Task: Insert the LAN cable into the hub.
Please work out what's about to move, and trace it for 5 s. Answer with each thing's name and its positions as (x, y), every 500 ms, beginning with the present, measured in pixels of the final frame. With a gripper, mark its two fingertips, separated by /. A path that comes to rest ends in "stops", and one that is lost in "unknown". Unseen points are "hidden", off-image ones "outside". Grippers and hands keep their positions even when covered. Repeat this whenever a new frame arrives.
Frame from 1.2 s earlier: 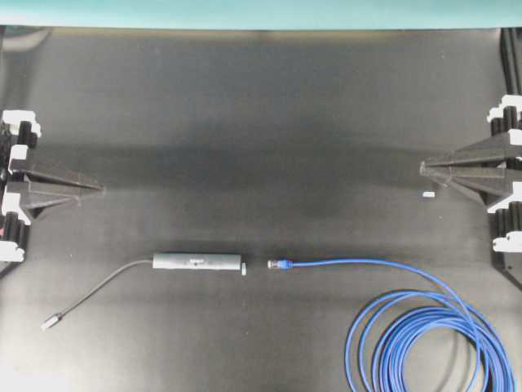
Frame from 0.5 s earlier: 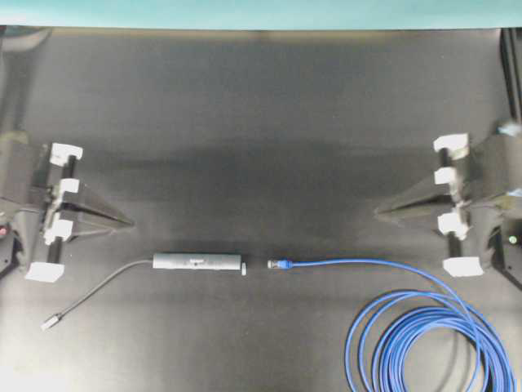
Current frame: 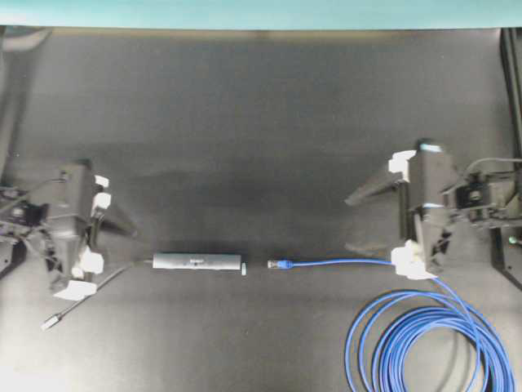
blue LAN cable plug: (280, 265) (280, 265) (280, 265) (280, 265) (280, 265) (280, 265) (280, 265) (279, 267) (271, 268) (261, 260) (259, 258)
robot's left gripper: (162, 235)/(159, 264) (184, 232)/(177, 280) (210, 241)/(206, 285) (226, 251)/(223, 290) (228, 265)/(226, 284) (232, 261)/(230, 281) (233, 258)/(231, 278) (231, 259)/(230, 279) (244, 251)/(243, 271) (246, 248)/(244, 269) (248, 250)/(247, 269)
robot's right gripper: (353, 256)/(348, 203) (324, 268)/(321, 216) (321, 284)/(320, 233) (321, 285)/(320, 234) (321, 288)/(320, 238) (295, 289)/(296, 243) (290, 288)/(290, 255) (290, 280)/(291, 267) (277, 283)/(277, 269) (270, 273)/(270, 259) (269, 274)/(270, 261)

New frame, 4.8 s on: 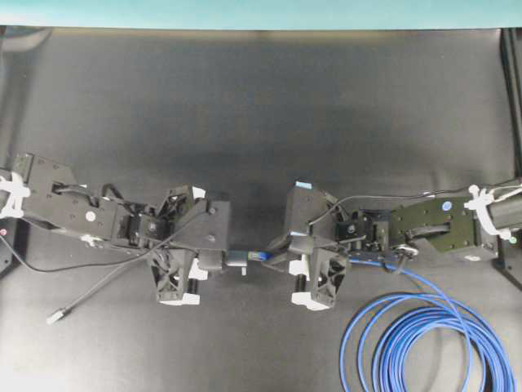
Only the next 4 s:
blue LAN cable plug: (259, 256) (259, 261) (257, 258) (255, 258) (256, 258) (263, 256) (273, 264) stops
robot's left gripper: (247, 250)/(246, 270) (248, 249)/(247, 268) (249, 250)/(248, 270) (252, 248)/(251, 268) (253, 250)/(252, 269) (245, 248)/(244, 267) (240, 245)/(239, 273) (230, 226)/(229, 279) (166, 206)/(159, 263)
robot's right gripper: (268, 271)/(269, 258) (269, 275)/(269, 261) (266, 272)/(266, 258) (264, 272)/(265, 259) (265, 273)/(265, 260) (273, 269)/(273, 256) (275, 286)/(276, 242) (309, 277)/(308, 226) (375, 238)/(371, 183)

